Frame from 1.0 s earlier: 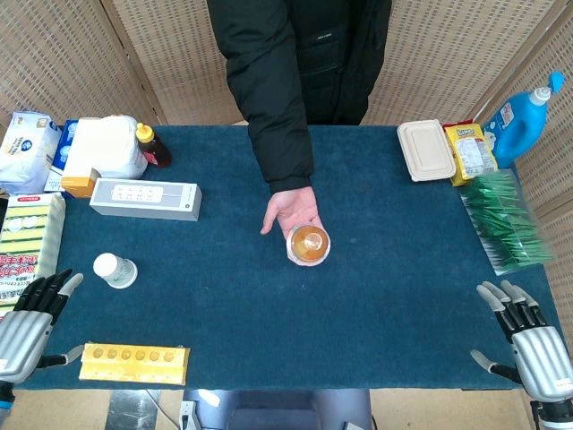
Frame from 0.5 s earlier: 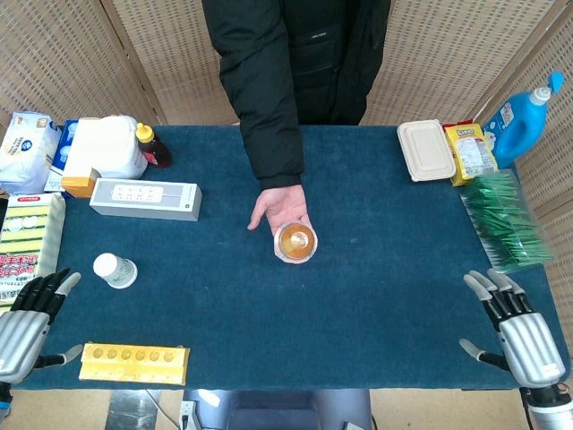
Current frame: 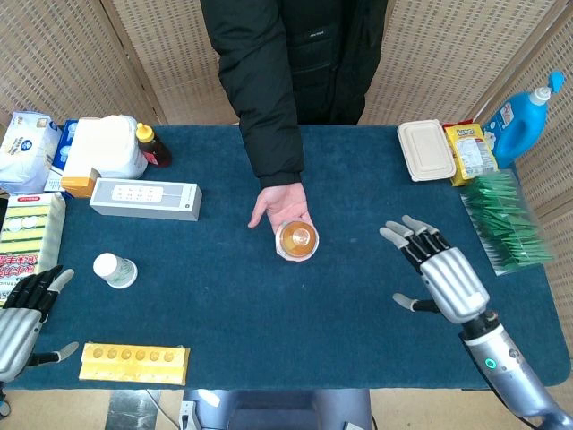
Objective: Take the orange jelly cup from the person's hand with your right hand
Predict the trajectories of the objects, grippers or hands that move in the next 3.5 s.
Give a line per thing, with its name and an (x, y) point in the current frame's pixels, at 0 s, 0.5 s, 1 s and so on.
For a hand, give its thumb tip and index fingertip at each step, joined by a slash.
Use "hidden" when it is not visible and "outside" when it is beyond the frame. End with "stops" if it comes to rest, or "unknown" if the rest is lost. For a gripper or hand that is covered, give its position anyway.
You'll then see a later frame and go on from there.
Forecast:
orange jelly cup: (297, 240) (302, 240) (303, 241) (321, 239) (359, 250) (387, 262) stops
left robot hand: (77, 344)/(73, 271) (74, 341)/(67, 267) (71, 338)/(63, 263) (74, 337)/(67, 264) (77, 340)/(73, 267) (78, 343)/(75, 269) (79, 342)/(77, 269) (83, 344)/(81, 272)
right robot hand: (394, 296)/(381, 230) (321, 276)/(297, 217) (305, 267)/(287, 216) (318, 260)/(308, 218) (353, 268)/(346, 232) (381, 276)/(377, 245) (394, 281)/(384, 229) (437, 314)/(434, 254)
human hand: (250, 226)/(285, 256) (254, 226)/(290, 256) (252, 225)/(291, 256) (259, 227)/(304, 256) (252, 226)/(299, 256) (242, 223)/(288, 254) (239, 221)/(283, 254) (237, 221)/(281, 252)

